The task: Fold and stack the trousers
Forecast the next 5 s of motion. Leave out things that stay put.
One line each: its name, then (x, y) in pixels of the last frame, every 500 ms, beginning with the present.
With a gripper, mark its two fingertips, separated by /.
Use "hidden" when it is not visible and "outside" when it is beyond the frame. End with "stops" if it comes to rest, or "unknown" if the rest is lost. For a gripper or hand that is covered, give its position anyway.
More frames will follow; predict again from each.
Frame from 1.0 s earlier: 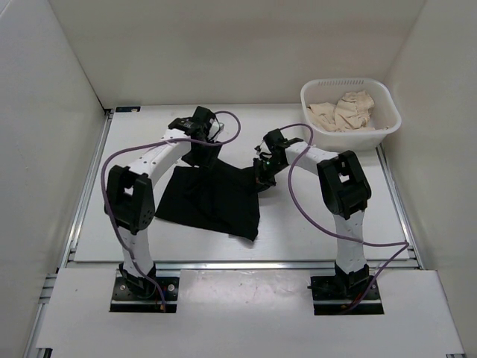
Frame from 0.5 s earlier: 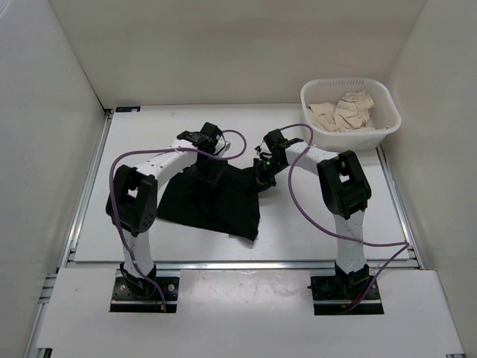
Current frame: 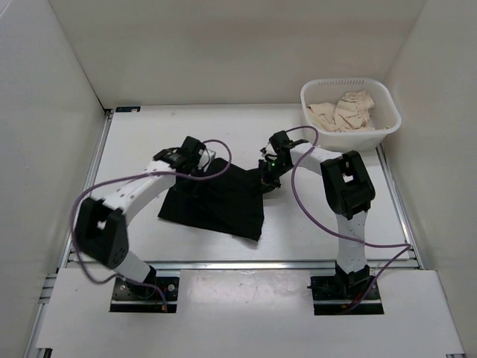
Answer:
black trousers: (217, 200) (215, 204) (215, 206) (215, 206) (215, 206) (214, 205) (212, 202) (191, 198) (180, 195) (189, 191) (223, 187)
robot's left gripper: (191, 196)/(191, 196) (164, 228)/(178, 234) (169, 204)/(187, 211) (180, 210)/(195, 211) (183, 213)/(194, 213) (189, 214)/(189, 214) (187, 177)/(187, 177) (153, 211)/(153, 211) (148, 197)/(149, 196) (128, 187)/(149, 183) (123, 196)/(147, 191)
robot's right gripper: (254, 196)/(254, 196) (252, 188)/(261, 191) (254, 187)/(273, 194) (253, 196)/(272, 204) (253, 198)/(273, 205) (254, 198)/(273, 205) (255, 201)/(275, 209) (241, 202)/(261, 208) (209, 200)/(227, 206) (220, 204)/(220, 204) (262, 191)/(271, 194)

